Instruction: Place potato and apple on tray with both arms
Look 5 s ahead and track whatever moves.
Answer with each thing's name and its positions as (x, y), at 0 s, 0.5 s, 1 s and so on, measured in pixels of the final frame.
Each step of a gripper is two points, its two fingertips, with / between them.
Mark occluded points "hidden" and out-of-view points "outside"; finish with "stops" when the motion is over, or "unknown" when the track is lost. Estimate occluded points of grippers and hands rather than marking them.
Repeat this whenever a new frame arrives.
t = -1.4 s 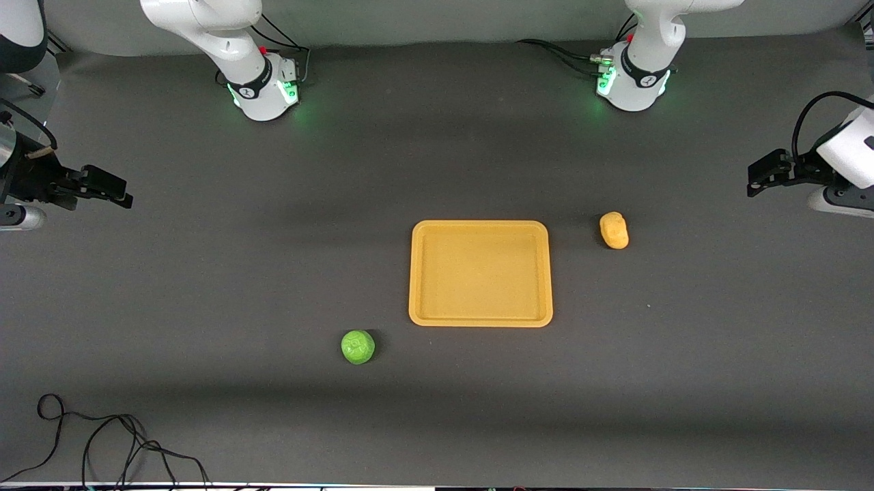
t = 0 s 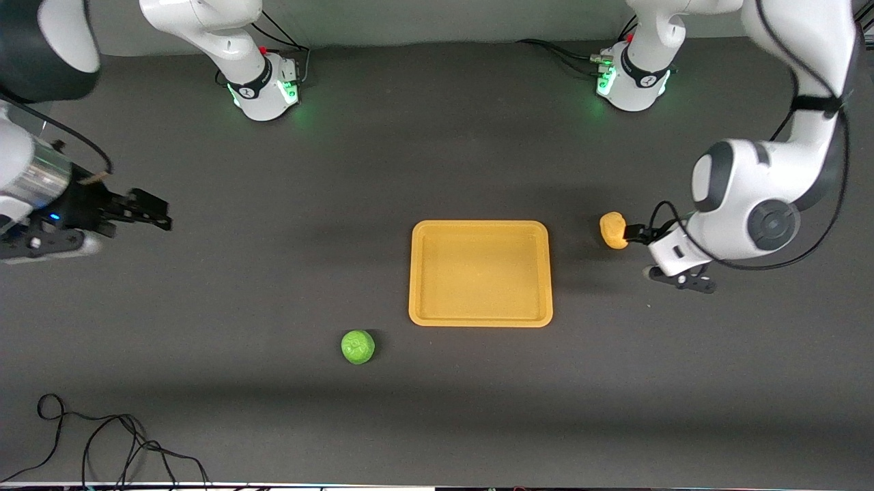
yellow potato: (615, 230) (615, 230) (613, 227) (611, 238) (556, 264) (533, 271) (526, 274) (521, 276) stops
green apple: (358, 346) (358, 346) (358, 346) (358, 346) (358, 346) (357, 346) (336, 331) (311, 303) (309, 260) (322, 251) (370, 238)
robot's left gripper: (629, 238)/(667, 247) (600, 238)/(635, 245) (593, 233)/(621, 236) (601, 247)/(622, 247) (536, 275)/(557, 272) (521, 271)/(542, 270) (516, 274)/(537, 273) (514, 275)/(538, 274) (514, 278)/(551, 277) (567, 264)/(609, 263) (668, 233)/(718, 236)
robot's right gripper: (114, 231)/(165, 225) (238, 286)/(287, 284) (309, 304)/(354, 304) (324, 341)/(364, 342) (332, 349)/(370, 351) (337, 348)/(370, 350) (334, 350)/(362, 352) (292, 299)/(326, 302) (289, 257)/(324, 258) (301, 250)/(337, 251) (348, 237)/(382, 240)

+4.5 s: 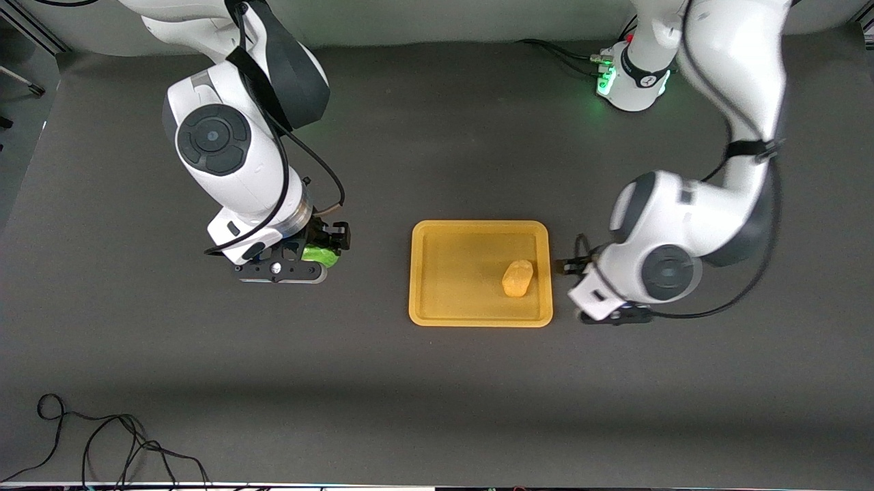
green apple: (321, 251) (368, 238) (450, 216) (467, 245) (463, 264) stops
robot's left gripper: (564, 265)/(606, 264) (666, 234)/(716, 236) (720, 218)/(776, 226) (736, 187)/(791, 195) (735, 178)/(791, 184) stops
robot's right gripper: (301, 250)/(336, 251) (346, 238)/(380, 240) (446, 205)/(477, 210) (450, 249)/(477, 254) (449, 265)/(474, 269) (445, 268)/(477, 274) (422, 249)/(464, 260) (325, 217)/(376, 225) (167, 216)/(220, 214) (90, 219)/(141, 217) (78, 218)/(129, 217)

